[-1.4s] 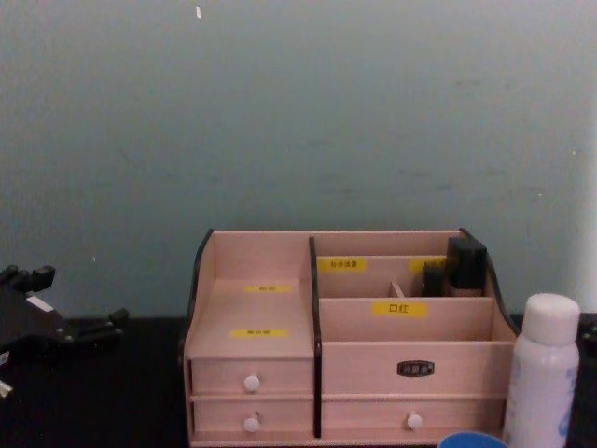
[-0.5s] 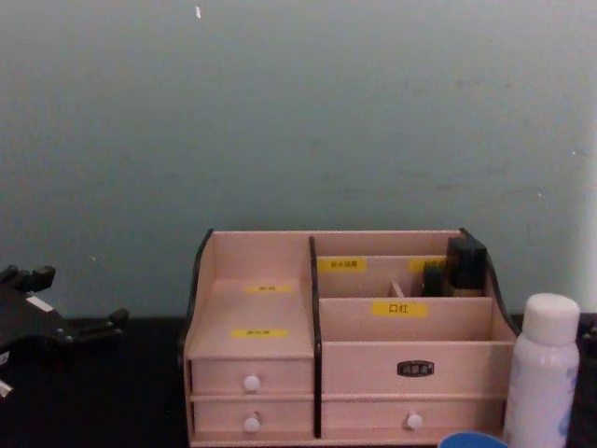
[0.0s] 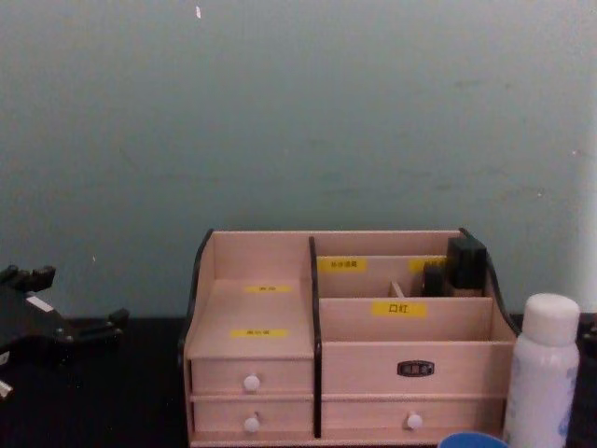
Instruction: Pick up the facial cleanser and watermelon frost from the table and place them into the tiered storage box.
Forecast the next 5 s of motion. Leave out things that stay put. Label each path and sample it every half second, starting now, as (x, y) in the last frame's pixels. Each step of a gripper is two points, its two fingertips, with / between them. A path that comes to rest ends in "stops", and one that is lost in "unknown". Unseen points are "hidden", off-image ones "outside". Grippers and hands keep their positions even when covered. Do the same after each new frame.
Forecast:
robot's right gripper: (582, 323)/outside (582, 323)/outside (582, 323)/outside (591, 335)/outside outside outside (571, 410)/outside (532, 398)/outside (509, 388)/(576, 358) (501, 389)/(568, 358) (506, 385)/(563, 360)

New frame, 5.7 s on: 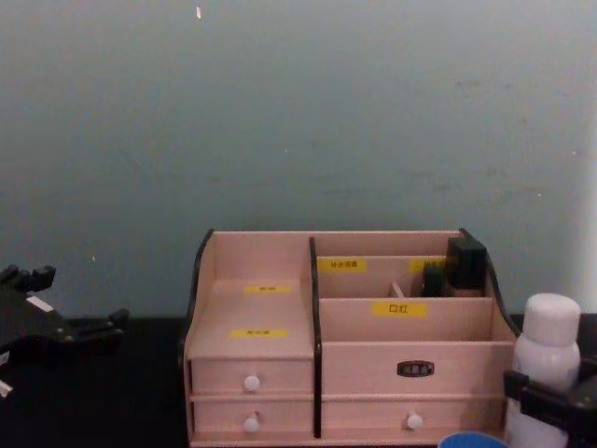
white spray bottle: (544, 383) (544, 383) (544, 383) (535, 339) (524, 284) (513, 229) (436, 205) (394, 194) (386, 191) stops
robot's right gripper: (515, 380)/(555, 362) (515, 380)/(555, 362) (515, 380)/(555, 362) (526, 354)/(566, 338) (540, 271)/(580, 258) (477, 213)/(515, 203) (405, 194)/(441, 185) (365, 182)/(401, 173) stops

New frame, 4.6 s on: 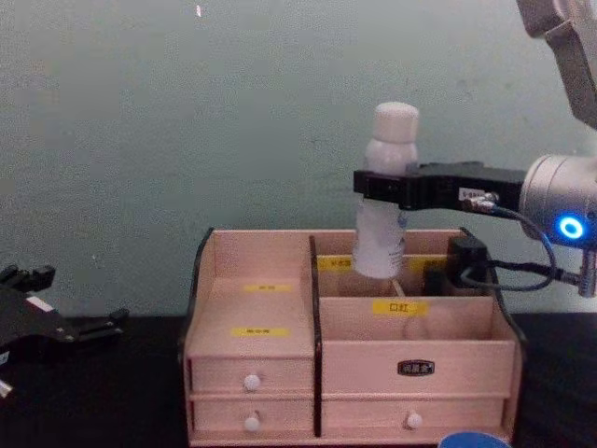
white spray bottle: (386, 190) (384, 193) (381, 196) (378, 201) (375, 219) (373, 238) (371, 258) (372, 263) (372, 268) stops
robot's right gripper: (363, 181)/(399, 172) (363, 181)/(399, 173) (361, 181)/(397, 174) (356, 192)/(391, 185) (353, 209)/(388, 201) (347, 235)/(382, 227) (350, 249)/(385, 241) (352, 257)/(387, 249) (352, 259)/(387, 251) (340, 262)/(399, 248) (346, 253)/(405, 239)

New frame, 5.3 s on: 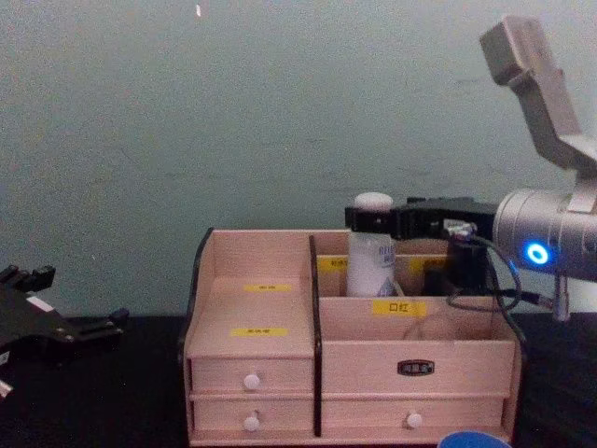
frosted jar with blue lid: (468, 446) (468, 446) (468, 446) (468, 446) (468, 446) (468, 446) (468, 446) (462, 446) (452, 446) stops
robot's right gripper: (352, 216)/(413, 204) (381, 157)/(444, 147) (481, 137)/(553, 128) (526, 203)/outside (519, 266)/(587, 244) (519, 351)/(574, 312) (524, 441)/(567, 386) outside/(544, 421) outside/(526, 423) outside/(518, 408) outside/(509, 407)

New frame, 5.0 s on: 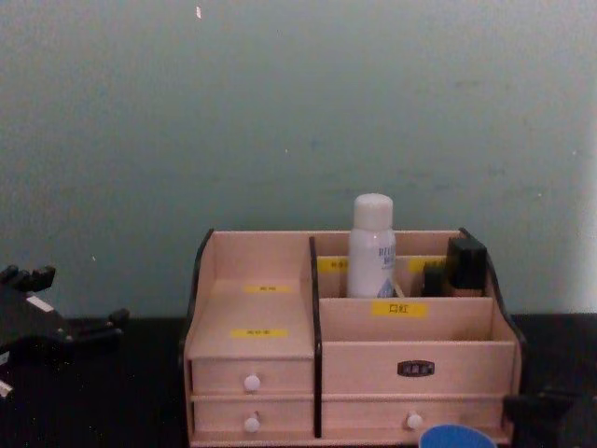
frosted jar with blue lid: (452, 446) (452, 446) (452, 446) (452, 446) (452, 446) (452, 446) (439, 422) (400, 364) (349, 301) (296, 266) (261, 258)
robot's right gripper: outside/(509, 407) outside/(496, 414) outside/(490, 420) outside/(489, 422) outside/(483, 428) outside/(482, 430) (447, 423)/(476, 386) (406, 346)/(435, 312) (352, 282)/(384, 254) (289, 244)/(323, 220) (254, 239)/(289, 218)

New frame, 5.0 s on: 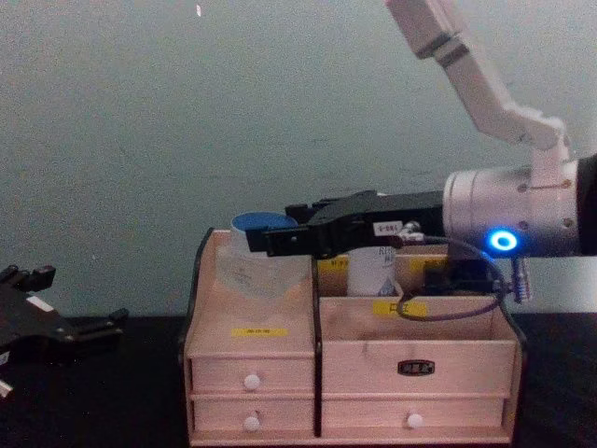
frosted jar with blue lid: (261, 258) (255, 276) (255, 287) (256, 288) (258, 293) stops
robot's right gripper: (254, 239)/(289, 218) (246, 258)/(281, 239) (245, 269)/(280, 250) (242, 270)/(283, 248) (237, 273)/(289, 246) (240, 239)/(294, 218) (282, 148)/(339, 140) (385, 128)/(444, 122) (485, 167)/(552, 163) (511, 225)/(580, 221) (517, 267)/(587, 263)

